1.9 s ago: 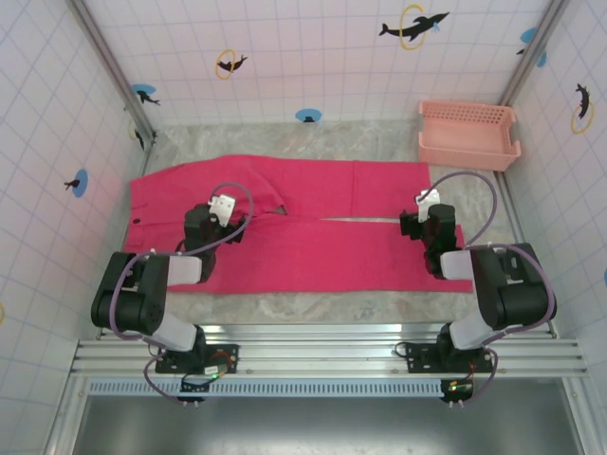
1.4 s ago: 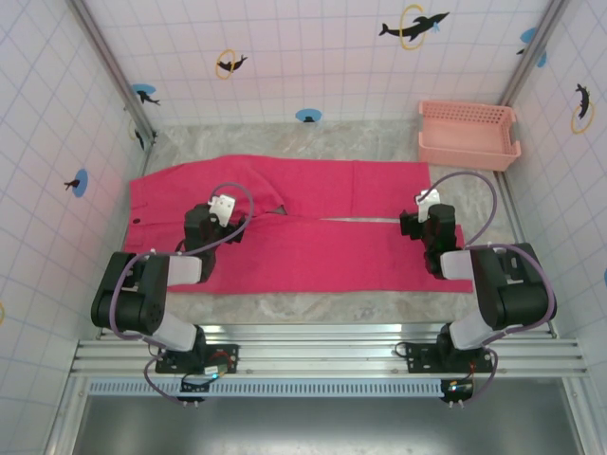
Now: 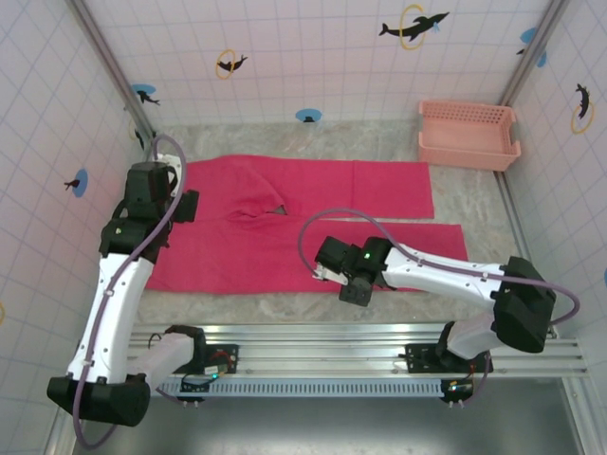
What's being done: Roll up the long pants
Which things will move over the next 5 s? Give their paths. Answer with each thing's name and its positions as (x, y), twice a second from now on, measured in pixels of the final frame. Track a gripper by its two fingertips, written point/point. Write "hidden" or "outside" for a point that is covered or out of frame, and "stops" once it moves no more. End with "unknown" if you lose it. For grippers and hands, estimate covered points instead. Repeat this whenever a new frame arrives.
pink long pants: (287, 227) (287, 227) (287, 227) (285, 226) (280, 223) (279, 221) (279, 220) (279, 219) (281, 218) (282, 213) (283, 201)
robot's left gripper: (144, 185)/(186, 193) (144, 206)/(184, 216) (161, 205)/(195, 224) (181, 212)/(209, 236) (211, 229)/(230, 258) (215, 251)/(232, 282) (220, 263)/(233, 290) (208, 259)/(208, 259) (194, 236)/(194, 236) (190, 221)/(190, 221) (200, 169)/(201, 169)
robot's right gripper: (353, 293)/(360, 266) (350, 307)/(356, 286) (352, 289)/(356, 278) (344, 265)/(344, 265) (346, 233)/(346, 232) (349, 222)/(350, 222) (346, 219)/(346, 218) (349, 228)/(350, 228) (356, 251)/(356, 250) (352, 225)/(352, 225) (346, 172)/(347, 172)

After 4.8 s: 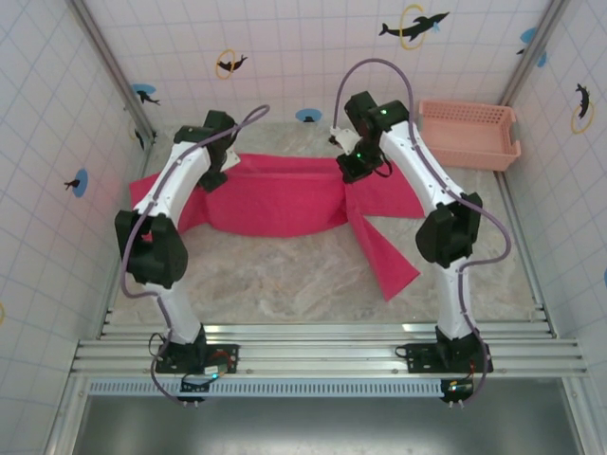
pink long pants: (283, 204) (283, 194) (283, 192) (283, 191) (283, 191) (283, 191) (282, 187) stops
robot's left gripper: (197, 181)/(198, 182) (213, 149)/(214, 149) (192, 142)/(208, 163) (201, 144)/(219, 167) (201, 145)/(220, 167) (198, 143)/(219, 166) (196, 147)/(216, 170) (189, 151)/(209, 176) (176, 181)/(193, 206) (176, 201)/(196, 223) (175, 202)/(184, 210)
robot's right gripper: (348, 182)/(348, 182) (348, 165)/(349, 165) (365, 144)/(380, 141) (364, 201)/(380, 199) (357, 234)/(372, 232) (363, 239)/(369, 238) (399, 192)/(399, 192) (421, 150)/(431, 149) (419, 149)/(434, 149) (418, 154)/(433, 154) (415, 151)/(430, 152)

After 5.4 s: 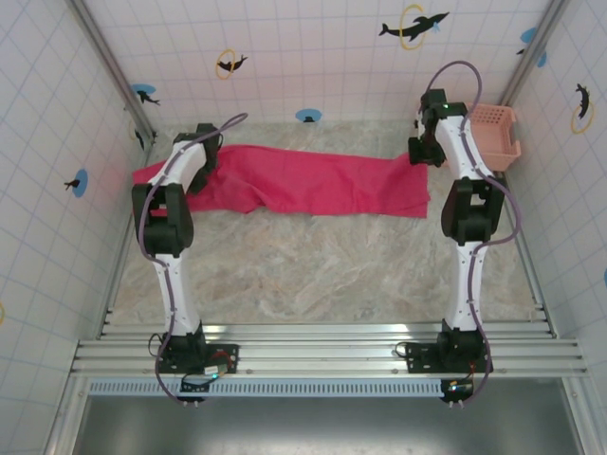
pink long pants: (282, 183) (281, 183) (280, 183) (280, 183) (288, 186) (297, 190) (303, 192) stops
robot's left gripper: (173, 188)/(173, 188) (145, 168)/(154, 173) (137, 156)/(165, 169) (165, 165)/(192, 178) (164, 180)/(191, 194) (158, 183)/(185, 198) stops
robot's right gripper: (413, 163)/(427, 163) (412, 177)/(428, 176) (417, 203)/(437, 207) (416, 207)/(423, 211) (426, 210)/(427, 210) (463, 197)/(465, 198) (451, 206)/(467, 211) (442, 190)/(455, 196) (443, 196)/(451, 199) (446, 198)/(446, 198) (454, 196)/(454, 196)

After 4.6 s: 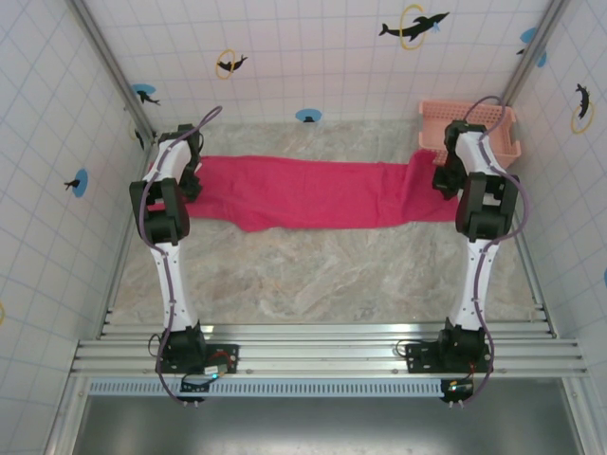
pink long pants: (303, 192) (303, 192) (304, 193) (304, 193) (304, 193) (309, 194) (328, 199) (342, 204) (326, 204) (310, 205) (305, 208)
robot's left gripper: (159, 187)/(186, 202) (159, 187)/(186, 202) (160, 188)/(186, 203) (162, 188)/(189, 204) (189, 183)/(214, 199) (261, 177)/(289, 186) (310, 212)/(338, 221) (358, 223)/(386, 220) (247, 157)/(272, 141) (195, 225)/(220, 207) (202, 220)/(225, 201)
robot's right gripper: (447, 198)/(447, 198) (457, 193)/(458, 193) (451, 223)/(467, 227) (451, 218)/(470, 229) (449, 216)/(451, 217) (459, 204)/(461, 206) (487, 191)/(489, 193) (477, 145)/(478, 146) (379, 133)/(381, 134) (288, 142)/(290, 142) (246, 184)/(248, 184)

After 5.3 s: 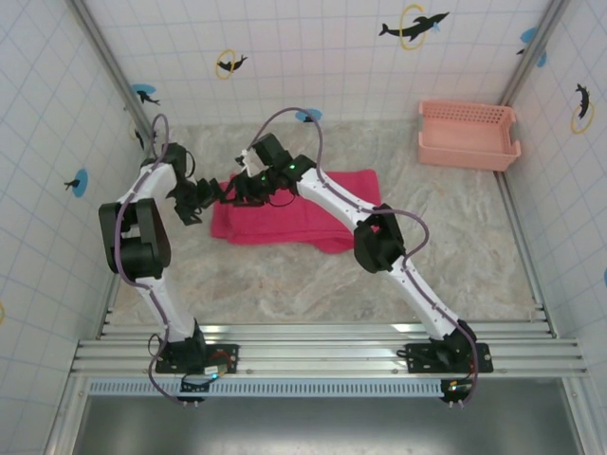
robot's left gripper: (202, 220)/(226, 201) (184, 204)/(211, 188) (240, 219)/(268, 209) (257, 228)/(285, 219) (260, 222)/(288, 211) (288, 187)/(310, 170) (307, 165)/(322, 146) (284, 167)/(301, 148) (239, 189)/(265, 178) (235, 202)/(262, 195) (231, 204)/(259, 202)
robot's right gripper: (223, 200)/(234, 203) (303, 149)/(316, 154) (377, 209)/(391, 214) (369, 209)/(381, 211) (369, 232)/(371, 232) (330, 279)/(343, 279) (286, 256)/(302, 254) (343, 266)/(350, 249) (334, 270)/(337, 253) (330, 266)/(330, 263) (316, 270)/(317, 268)

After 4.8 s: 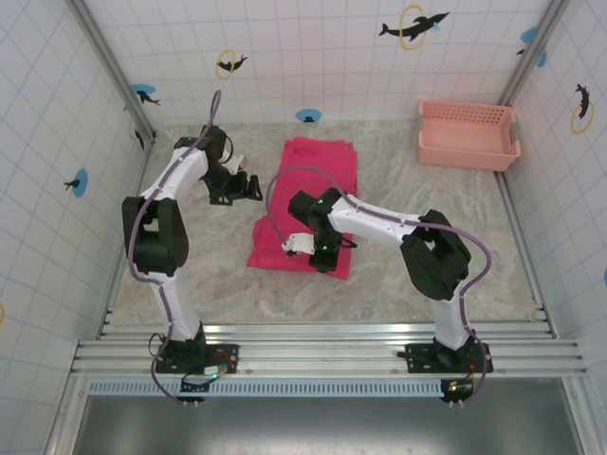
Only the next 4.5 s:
pink long pants: (309, 209) (308, 206) (307, 202) (307, 200) (308, 198) (310, 196) (310, 196) (310, 196) (308, 197) (306, 213)
robot's left gripper: (233, 203)/(261, 199) (241, 206)/(269, 209) (257, 217)/(281, 221) (263, 230)/(277, 235) (266, 228)/(281, 234) (269, 226)/(283, 232) (268, 226)/(282, 232) (268, 226)/(282, 233) (265, 223)/(281, 231) (249, 215)/(270, 224)
robot's right gripper: (323, 271)/(323, 269) (312, 262)/(313, 262) (318, 249)/(319, 249) (317, 245)/(318, 246) (313, 244)/(314, 244) (337, 218)/(343, 214) (333, 276)/(334, 259) (324, 263)/(323, 248) (315, 250)/(315, 246) (303, 264)/(304, 262)

